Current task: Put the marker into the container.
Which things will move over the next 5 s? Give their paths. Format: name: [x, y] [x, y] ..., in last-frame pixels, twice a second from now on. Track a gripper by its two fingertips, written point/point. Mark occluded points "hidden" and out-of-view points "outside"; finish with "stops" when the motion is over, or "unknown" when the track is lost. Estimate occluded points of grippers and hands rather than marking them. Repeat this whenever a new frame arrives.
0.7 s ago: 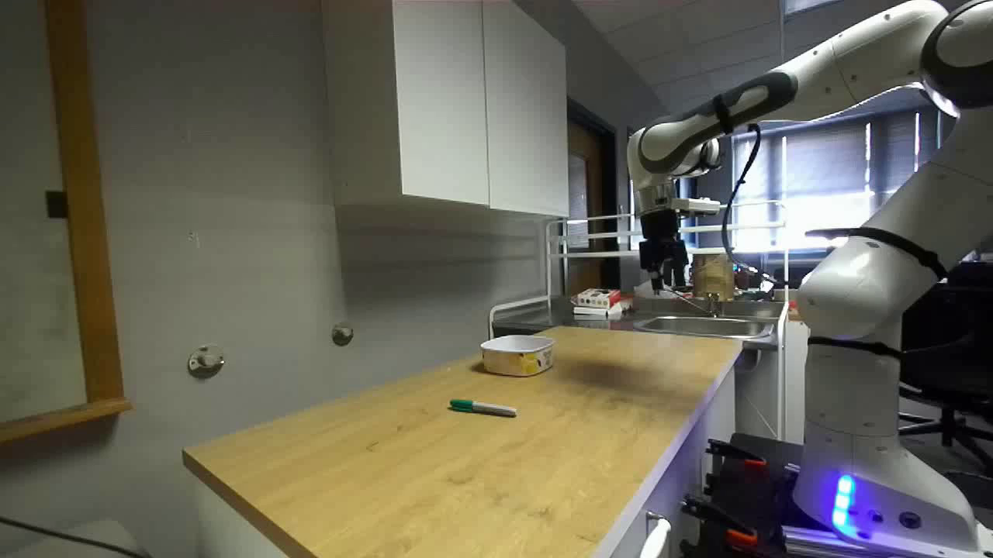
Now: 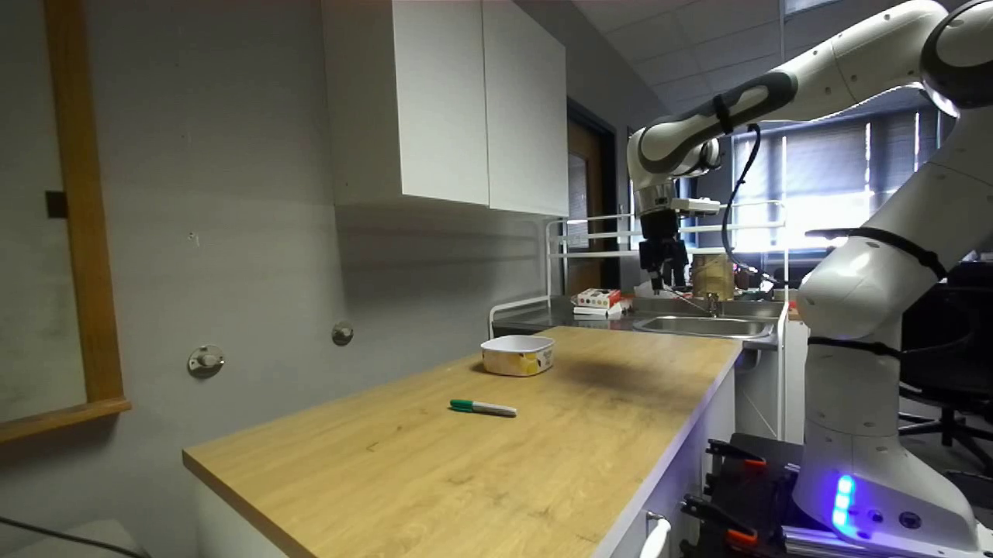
gripper: [680, 285]/[659, 288] [669, 287]/[649, 292] [632, 313]/[615, 327] [609, 347]/[598, 371] [601, 347]/[590, 371] [606, 341]/[590, 359] [574, 338]/[559, 354] [540, 352]/[525, 371] [504, 362]/[491, 383] [505, 390]/[494, 410] [501, 396]/[495, 406]

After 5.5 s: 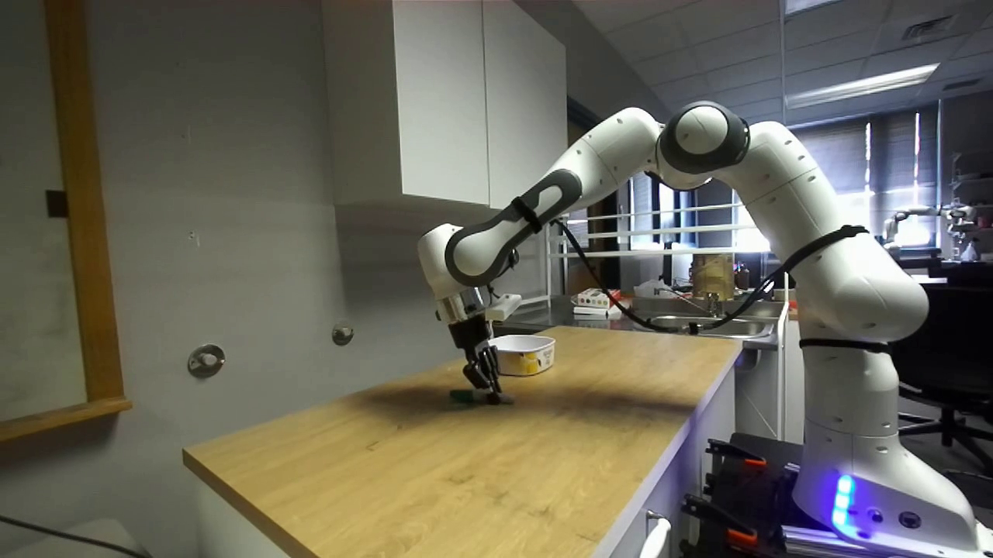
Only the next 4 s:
green-capped marker: [481, 397] [481, 390] [483, 359] [490, 320] [497, 300] [504, 310] [510, 320] [518, 337] hidden
gripper: [498, 396]/[495, 400] [497, 393]/[494, 397] [499, 361]/[497, 365] [505, 319]/[502, 322] [511, 301]/[508, 304] [513, 305]/[509, 307] [520, 318]/[517, 321] [530, 335]/[528, 338] [534, 344]/[529, 349]

